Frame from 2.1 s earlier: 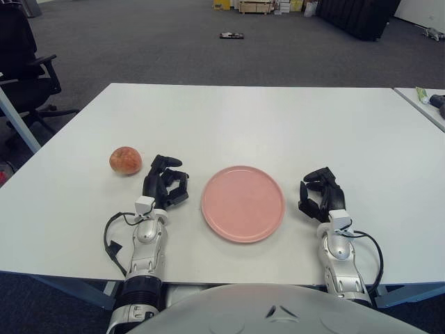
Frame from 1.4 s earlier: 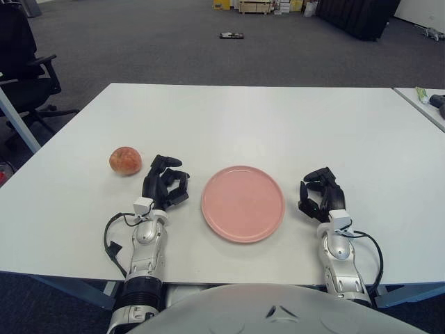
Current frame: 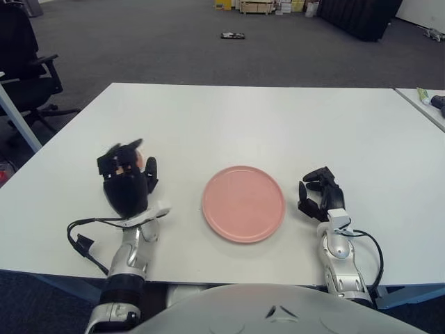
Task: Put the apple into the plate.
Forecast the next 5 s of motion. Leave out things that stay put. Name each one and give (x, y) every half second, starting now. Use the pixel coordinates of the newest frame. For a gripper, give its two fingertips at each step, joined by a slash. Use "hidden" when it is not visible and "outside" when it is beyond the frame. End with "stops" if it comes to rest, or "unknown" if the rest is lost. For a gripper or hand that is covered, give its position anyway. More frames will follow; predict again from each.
left gripper: (152, 158)/(141, 140) (155, 159)/(129, 131) (159, 160)/(118, 122) (157, 162)/(121, 122) (155, 162)/(124, 123) (154, 157)/(127, 127) (149, 155)/(133, 134) (141, 160)/(139, 140) (140, 160)/(142, 142) stops

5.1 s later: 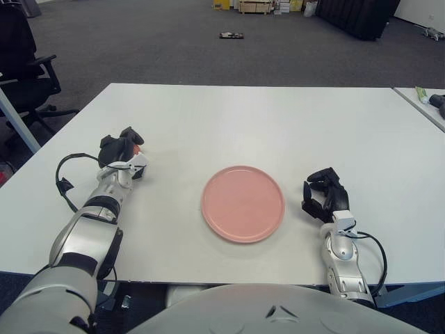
red apple: (126, 153) (129, 152) (139, 150) (162, 146) (174, 149) (182, 154) (181, 161) (169, 163) (165, 162) stops
left gripper: (141, 160)/(143, 143) (144, 159)/(147, 143) (151, 158)/(158, 142) (160, 147)/(168, 134) (175, 142)/(186, 132) (193, 141)/(206, 132) (195, 149)/(208, 142) (192, 152)/(201, 139) (196, 159)/(194, 120) (199, 163)/(188, 115) (195, 164)/(187, 114)

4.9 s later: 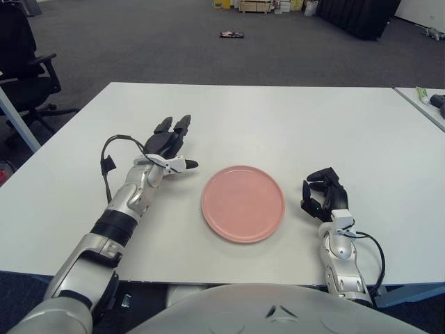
red apple: (164, 161) (164, 161) (164, 161) (164, 159) (164, 156) (165, 152) (169, 151) (176, 151) (177, 153) stops
left gripper: (197, 164)/(189, 115) (186, 163)/(178, 111) (180, 168)/(174, 118) (173, 175)/(168, 130) (171, 173)/(168, 130) (171, 170)/(170, 127) (175, 168)/(175, 124) (184, 168)/(189, 132) (183, 168)/(192, 141) (184, 169)/(194, 143) (184, 170)/(195, 144)

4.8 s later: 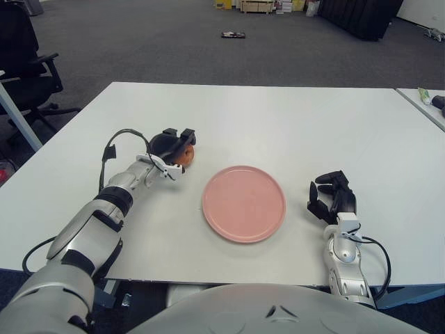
red apple: (179, 154) (179, 155) (180, 157) (181, 146) (188, 141) (206, 152) (229, 177) (240, 196) (242, 198) (242, 194) (242, 193)
left gripper: (184, 169)/(195, 143) (184, 170)/(195, 145) (185, 173)/(195, 146) (187, 164)/(196, 134) (195, 160)/(204, 127) (212, 171)/(225, 137) (229, 197)/(250, 166) (234, 215)/(261, 191) (236, 217)/(264, 192) (237, 213)/(264, 188) (239, 213)/(266, 180)

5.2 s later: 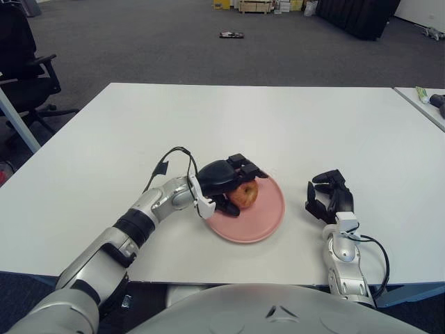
red apple: (242, 193) (246, 191) (248, 192) (248, 196) (240, 196) (235, 196) stops
left gripper: (239, 214)/(268, 177) (241, 198)/(265, 154) (230, 179)/(249, 135) (212, 159)/(224, 117) (195, 153)/(204, 125) (185, 150)/(191, 134) (185, 154)/(190, 145) (187, 158)/(190, 151) (191, 160)/(192, 155) (190, 162)/(190, 157) (186, 164)/(186, 158)

